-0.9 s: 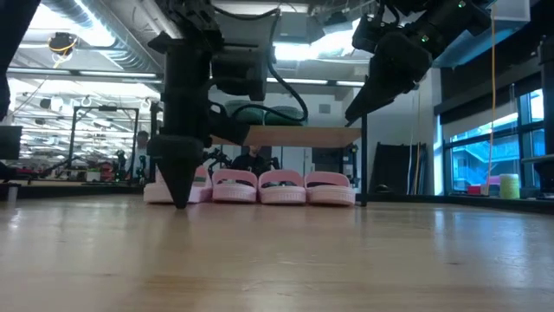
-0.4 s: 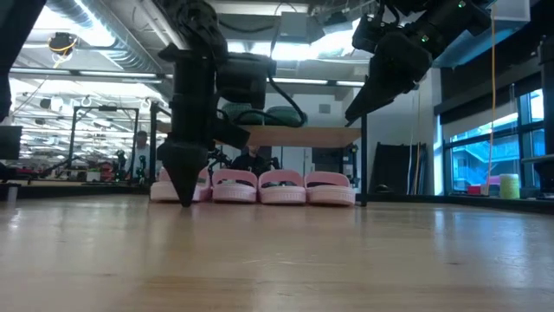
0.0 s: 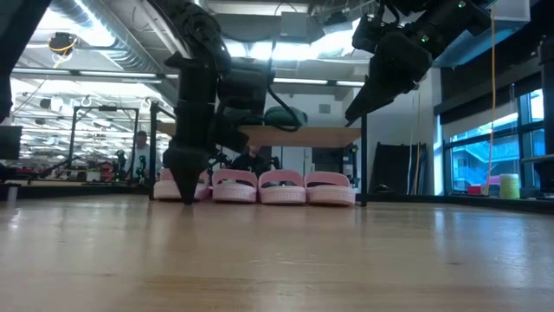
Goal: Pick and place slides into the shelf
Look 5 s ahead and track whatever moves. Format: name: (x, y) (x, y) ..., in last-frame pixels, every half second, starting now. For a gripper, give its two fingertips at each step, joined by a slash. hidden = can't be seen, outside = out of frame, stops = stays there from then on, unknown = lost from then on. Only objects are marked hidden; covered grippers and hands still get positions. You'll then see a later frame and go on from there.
robot's left gripper: (190, 196)/(187, 203) (194, 188)/(191, 191) (223, 83)/(220, 75) (180, 48)/(177, 39) (154, 54)/(148, 45) (147, 72)/(141, 64) (148, 91)/(143, 84) (150, 89)/(145, 82) (150, 94)/(147, 88) stops
robot's right gripper: (347, 115)/(346, 118) (346, 115)/(346, 118) (345, 104)/(343, 107) (374, 39)/(369, 48) (420, 33)/(411, 44) (436, 54)/(426, 65) (437, 69)/(427, 79) (436, 68)/(426, 79) (436, 78)/(426, 87) stops

